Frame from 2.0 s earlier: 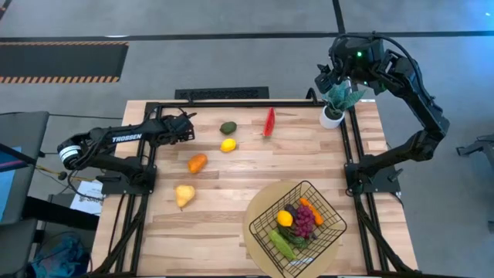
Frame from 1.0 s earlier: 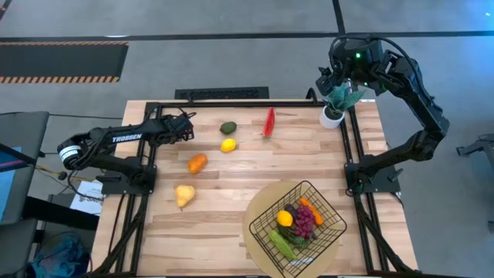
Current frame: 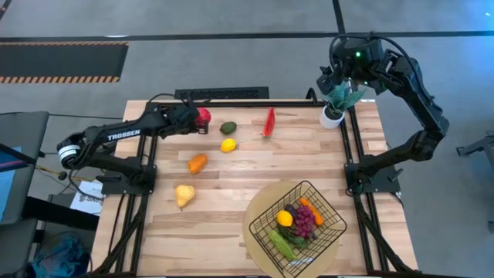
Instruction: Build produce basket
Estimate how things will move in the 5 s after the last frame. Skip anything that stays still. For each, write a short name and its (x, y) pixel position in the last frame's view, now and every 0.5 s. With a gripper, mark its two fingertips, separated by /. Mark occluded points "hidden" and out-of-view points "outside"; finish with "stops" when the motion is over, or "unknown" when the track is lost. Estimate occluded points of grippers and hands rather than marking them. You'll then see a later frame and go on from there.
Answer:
red pomegranate: (201, 117) (225, 116) (244, 134) (265, 169) (280, 206) (275, 232) (272, 237) (272, 234) (270, 232) stops
robot's left gripper: (196, 125)/(196, 125) (217, 123)/(217, 123) (233, 140)/(233, 140) (258, 168)/(258, 168) (268, 205)/(268, 205) (264, 222)/(264, 222) (264, 228)/(264, 228) (265, 225)/(265, 225) (270, 216)/(267, 226) (235, 154)/(237, 164) (205, 149)/(209, 156)
robot's right gripper: (319, 67)/(331, 57) (324, 64)/(337, 56) (322, 72)/(332, 63) (323, 70)/(333, 61) (324, 75)/(335, 67) (320, 83)/(331, 76) (316, 84)/(327, 77) (316, 84)/(327, 77) (316, 85)/(327, 78) (317, 85)/(327, 77) (311, 81)/(320, 71)

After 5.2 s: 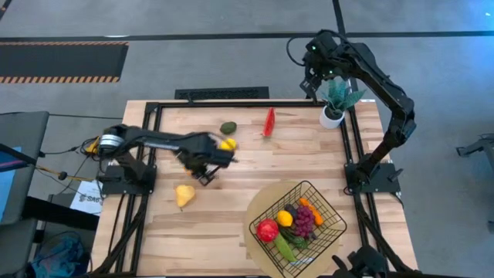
yellow pear: (184, 195) (184, 195) (184, 195) (184, 194) (184, 192) (185, 187) (196, 183) (218, 186) (216, 189) (212, 195) (212, 195)
robot's left gripper: (187, 165)/(193, 171) (163, 199)/(173, 200) (167, 217)/(177, 216) (175, 213)/(184, 211) (178, 205)/(186, 203) (185, 202)/(185, 202) (194, 178)/(194, 178) (220, 153)/(220, 153) (215, 155)/(215, 155) (204, 151)/(204, 151) (183, 168)/(183, 168)
robot's right gripper: (309, 78)/(318, 68) (304, 73)/(315, 63) (298, 77)/(308, 67) (291, 77)/(300, 66) (289, 79)/(297, 67) (287, 81)/(295, 69) (288, 80)/(296, 68) (289, 100)/(293, 91) (290, 104)/(293, 98) (275, 123)/(276, 118) (258, 150)/(259, 147)

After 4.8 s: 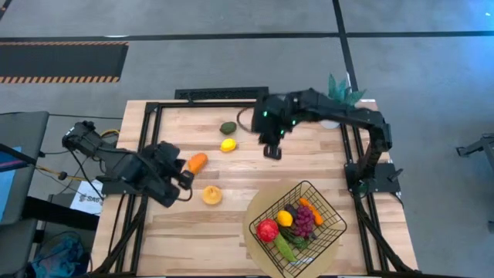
robot's left gripper: (185, 160)/(185, 160) (178, 181)/(178, 181) (173, 191)/(173, 191) (174, 190)/(174, 190) (182, 188)/(182, 188) (205, 190)/(209, 195) (211, 187)/(216, 193) (211, 192)/(216, 198) (217, 186)/(222, 192) (215, 189)/(220, 195) (212, 177)/(212, 178)
robot's right gripper: (258, 143)/(259, 139) (245, 179)/(245, 175) (220, 195)/(221, 185) (212, 189)/(213, 176) (220, 170)/(221, 157) (245, 137)/(244, 122) (264, 123)/(262, 106) (264, 125)/(262, 109) stops

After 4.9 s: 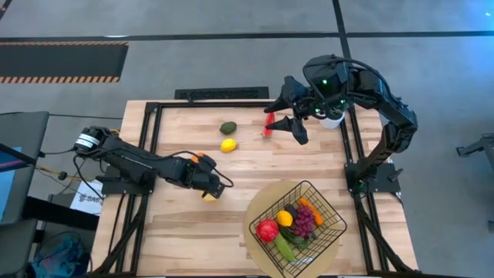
yellow pear: (210, 192) (209, 192) (210, 192) (211, 192) (210, 191) (211, 189) (214, 187) (233, 185) (262, 183) (277, 201) (280, 217)
robot's left gripper: (212, 177)/(215, 180) (211, 178)/(212, 178) (207, 183)/(208, 184) (204, 182)/(212, 188) (207, 182)/(215, 188) (209, 186)/(211, 187) (211, 181)/(211, 181) (231, 167)/(231, 167) (256, 171)/(256, 171) (277, 201)/(277, 201) (283, 213)/(283, 213)
robot's right gripper: (266, 127)/(264, 111) (266, 127)/(264, 111) (266, 128)/(264, 111) (266, 128)/(264, 112) (267, 129)/(265, 112) (267, 129)/(265, 112) (267, 129)/(265, 112) (280, 102)/(282, 86) (291, 79)/(297, 66) (294, 71)/(302, 60) (291, 73)/(299, 62)

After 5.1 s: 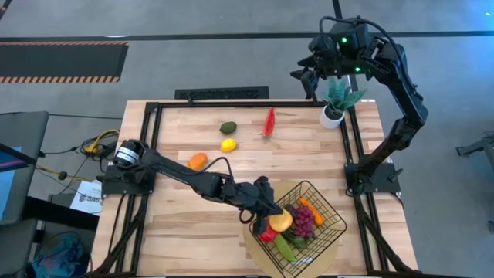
yellow pear: (280, 220) (280, 217) (282, 214) (284, 216) (283, 216) (286, 214) (291, 210) (295, 207) stops
robot's left gripper: (283, 212)/(283, 212) (282, 212)/(282, 212) (283, 209)/(283, 209) (285, 215)/(285, 215) (284, 213)/(284, 213) (286, 208)/(285, 214) (268, 170)/(269, 179) (214, 137)/(218, 144) (185, 131)/(190, 137) (164, 138)/(168, 145) (152, 143)/(156, 150)
robot's right gripper: (289, 74)/(297, 63) (287, 74)/(295, 64) (287, 74)/(295, 64) (287, 74)/(295, 64) (288, 75)/(295, 64) (290, 79)/(297, 68) (293, 83)/(300, 73) (292, 87)/(301, 80) (270, 111)/(278, 103) (249, 122)/(261, 119) (256, 130)/(269, 129)

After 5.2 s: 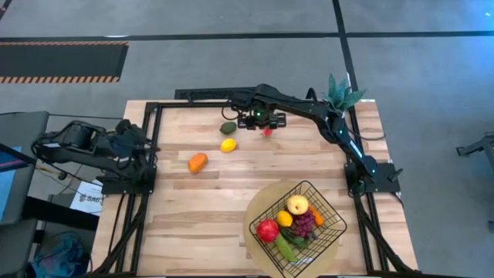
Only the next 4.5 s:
watermelon slice: (269, 122) (269, 122) (269, 122) (269, 122) (269, 122) (269, 122) (268, 122) (267, 121) hidden (271, 179)
robot's right gripper: (257, 129)/(270, 128) (257, 129)/(269, 129) (260, 131)/(272, 131) (261, 129)/(273, 129) (262, 131)/(269, 131) (261, 135)/(269, 134) (263, 134)/(269, 133) (265, 136)/(265, 136) (259, 135)/(260, 135) (271, 201)/(272, 201)

